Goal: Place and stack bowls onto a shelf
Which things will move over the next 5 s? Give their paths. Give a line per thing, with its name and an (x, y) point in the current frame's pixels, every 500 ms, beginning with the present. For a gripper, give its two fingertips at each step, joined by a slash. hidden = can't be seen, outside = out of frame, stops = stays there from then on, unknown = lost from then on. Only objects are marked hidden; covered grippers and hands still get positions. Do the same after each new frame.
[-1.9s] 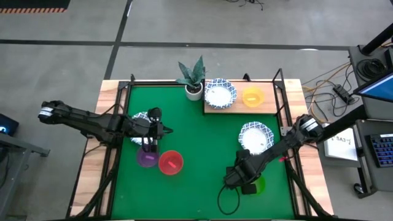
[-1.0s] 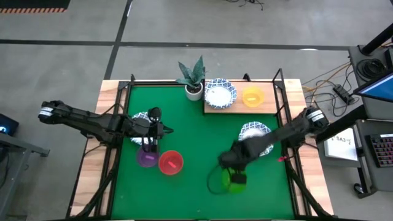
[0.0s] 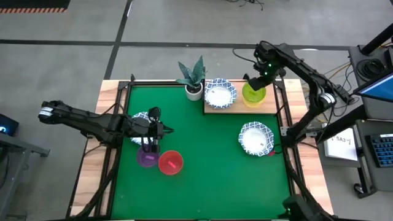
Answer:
blue-and-white paper bowl: (144, 128) (144, 128) (144, 128) (144, 128) (144, 128) (143, 128) (143, 128) (149, 125) (175, 119) (209, 111) (220, 99)
robot's left gripper: (174, 131)/(174, 131) (174, 130)/(174, 130) (174, 130)/(174, 130) (175, 130)/(175, 130) (165, 131)/(165, 131) (157, 132)/(159, 133) (156, 131)/(160, 134) (158, 130)/(158, 130) (174, 130)/(174, 130) (204, 126)/(204, 126) (217, 113)/(217, 113)
robot's right gripper: (262, 87)/(262, 87) (259, 89)/(261, 88) (250, 88)/(251, 87) (222, 119)/(222, 118) (226, 135)/(226, 134) (227, 136)/(227, 135) (227, 136)/(227, 135) (228, 137)/(228, 136) (230, 138)/(230, 137) (237, 140)/(237, 139) (240, 142)/(240, 141)

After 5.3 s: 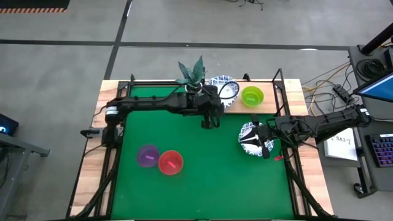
robot's left gripper: (219, 107)/(219, 107) (219, 101)/(219, 101) (218, 95)/(218, 98) (218, 94)/(218, 99) (215, 90)/(216, 99) (208, 99)/(209, 109) (196, 111)/(197, 120) (184, 110)/(187, 119) stops
robot's right gripper: (240, 142)/(240, 141) (240, 142)/(240, 141) (240, 142)/(240, 141) (240, 142)/(240, 141) (240, 142)/(240, 141) (237, 134)/(237, 133) (231, 128)/(231, 127) (224, 108)/(224, 107) (217, 107)/(218, 106) (214, 101)/(214, 100) (215, 102)/(215, 101)

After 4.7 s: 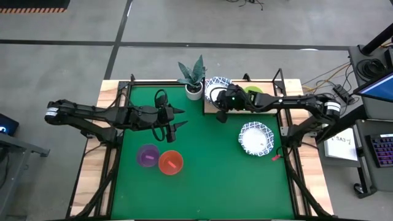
red bowl: (171, 163) (171, 163) (171, 163) (171, 163) (171, 163) (175, 157) (179, 151) (182, 148) stops
robot's left gripper: (184, 112)/(187, 121) (184, 113)/(186, 121) (180, 117)/(182, 125) (177, 140)/(177, 148) (174, 147)/(174, 155) (185, 138)/(186, 145) (192, 132)/(193, 141) (183, 131)/(182, 141) (168, 124)/(168, 134) (163, 123)/(163, 132) (164, 123)/(164, 133)
robot's right gripper: (214, 102)/(215, 101) (215, 104)/(216, 103) (215, 122)/(215, 121) (218, 140)/(218, 139) (222, 152)/(221, 151) (220, 150)/(220, 149) (209, 147)/(209, 146) (197, 141)/(197, 140) (189, 142)/(190, 138) (184, 140)/(185, 135) (183, 137)/(185, 132)

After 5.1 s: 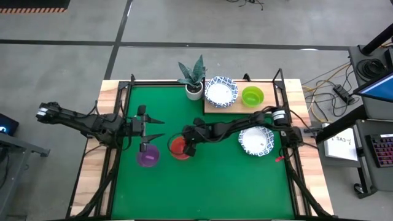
red bowl: (182, 148) (185, 148) (195, 143) (217, 119) (239, 94) (251, 92) (252, 94) stops
robot's right gripper: (184, 138)/(185, 133) (185, 138)/(185, 137) (195, 135)/(195, 135) (217, 107)/(217, 107) (249, 86)/(249, 86) (259, 88)/(259, 88) (260, 87)/(261, 87) (259, 85)/(263, 84) (262, 85)/(262, 85) (261, 87)/(261, 87) (246, 97)/(246, 97)

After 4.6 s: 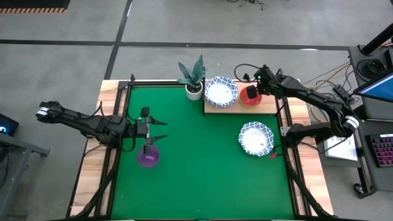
blue-and-white paper bowl: (256, 139) (256, 139) (256, 139) (256, 139) (256, 139) (256, 139) (255, 139) (246, 139) (225, 127) (222, 98) (221, 91)
robot's left gripper: (168, 125)/(168, 135) (170, 122)/(171, 131) (170, 128)/(172, 136) (169, 128)/(171, 136) (173, 125)/(174, 134) stops
robot's right gripper: (260, 86)/(260, 86) (240, 104)/(240, 104) (231, 132)/(231, 132) (227, 136)/(229, 133) (238, 145)/(243, 141) (238, 144)/(242, 140) (239, 143)/(241, 142) (234, 145)/(234, 145) (224, 140)/(224, 140) (222, 113)/(222, 113) (221, 98)/(221, 98)

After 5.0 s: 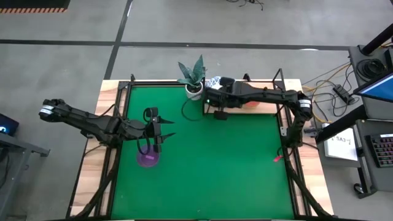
robot's left gripper: (174, 123)/(175, 132) (174, 123)/(175, 132) (174, 123)/(175, 132) (174, 123)/(175, 132) (174, 123)/(175, 132) (174, 123)/(175, 132) (174, 123)/(175, 132) (174, 123)/(175, 132) (174, 123)/(175, 132) (177, 128)/(179, 136) (162, 141)/(167, 146)
robot's right gripper: (221, 98)/(221, 98) (219, 95)/(219, 94) (218, 96)/(219, 93) (218, 97)/(219, 92) (217, 99)/(219, 94) (220, 99)/(221, 98) (221, 102)/(221, 102) (219, 106)/(219, 106) (219, 125)/(219, 125) (228, 130)/(228, 130) (235, 130)/(235, 130)

